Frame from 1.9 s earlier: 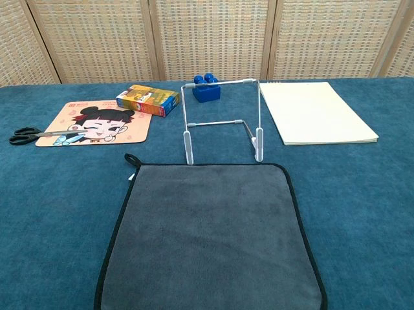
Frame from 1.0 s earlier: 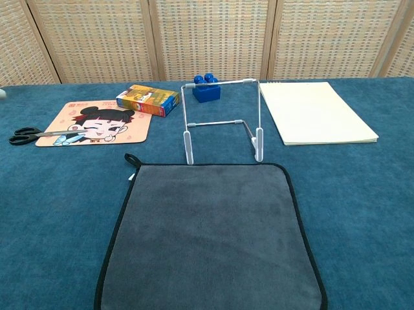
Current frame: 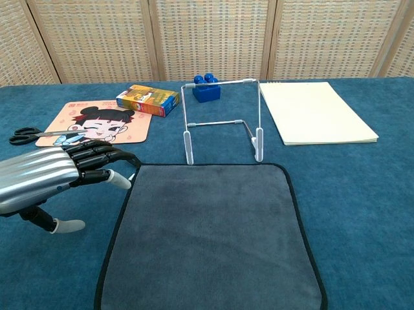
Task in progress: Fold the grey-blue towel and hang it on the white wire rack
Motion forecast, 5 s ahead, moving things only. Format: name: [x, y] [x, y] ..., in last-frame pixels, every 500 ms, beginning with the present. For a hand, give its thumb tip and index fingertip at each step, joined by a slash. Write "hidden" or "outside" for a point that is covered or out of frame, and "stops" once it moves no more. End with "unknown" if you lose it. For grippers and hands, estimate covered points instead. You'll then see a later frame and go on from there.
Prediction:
grey-blue towel: [211, 239] [211, 239] [211, 239] [211, 239] [212, 239] [212, 239] [189, 237] [138, 232] [80, 225] [83, 224] [105, 227]
five-fingered robot hand: [83, 225]/[129, 187] [103, 228]/[146, 194] [111, 231]/[154, 200] [120, 229]/[159, 205] [127, 223]/[157, 209] [129, 218]/[138, 219] [104, 206]/[111, 209] [59, 191]/[66, 195] [2, 191]/[10, 194] [31, 174]/[41, 178] [115, 181]/[121, 184]

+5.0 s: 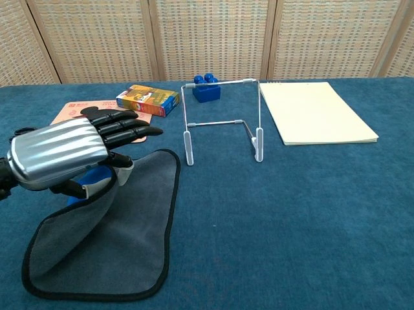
grey-blue towel: [105, 227] [114, 227] [118, 228] stops
five-fingered robot hand: [115, 181]/[121, 184] [140, 192]/[144, 196] [154, 201]/[158, 205] [144, 195]/[189, 159] [114, 191]/[171, 133] [78, 200]/[135, 140] [93, 218]/[152, 160] [128, 243]/[195, 179] [129, 220]/[189, 149] [90, 185]/[137, 117] [75, 176]/[118, 113]

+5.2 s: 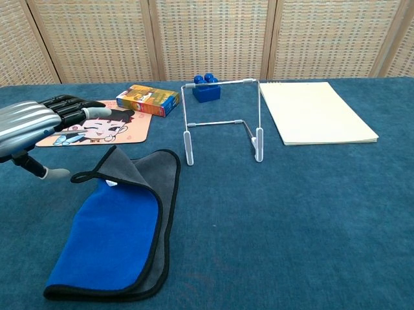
five-fingered robot hand: [69, 172]/[111, 112] [92, 168]/[132, 107] [113, 171]/[153, 112] [132, 165]/[172, 109] [134, 149]/[170, 92] [114, 140]/[141, 88] [102, 156]/[107, 143] [118, 152]/[124, 142] [122, 162]/[129, 147] [125, 167]/[130, 155] [125, 167]/[128, 156]

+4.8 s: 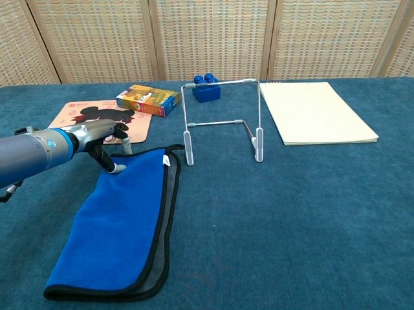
grey-blue towel: [120, 226] [120, 226] [120, 226] [119, 226] [119, 225] [119, 222] [120, 214] [127, 201] [162, 154] [213, 99] [236, 82]
five-fingered robot hand: [125, 167]/[129, 156] [124, 167]/[128, 156] [123, 165]/[128, 156] [124, 163]/[126, 156] [125, 161]/[125, 155] [121, 150]/[123, 145] [125, 135]/[128, 129] [135, 116]/[138, 108] [159, 68]/[162, 60] [196, 19]/[198, 10] [222, 7]/[224, 4]

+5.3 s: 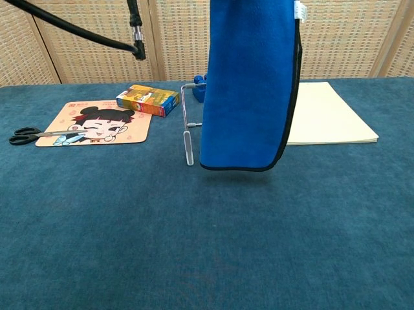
grey-blue towel: [250, 72] [241, 67] [231, 65] [220, 77] [221, 88] [221, 84] [222, 105] [224, 115] stops
five-fingered robot hand: [238, 0]/[240, 0] [231, 0]/[233, 0] [216, 0]/[218, 0] [203, 3]/[205, 2] [204, 15]/[206, 9] [206, 11]/[207, 7] [204, 45]/[203, 30] [207, 49]/[200, 9] [171, 37]/[168, 0] [66, 49]/[77, 0] outside

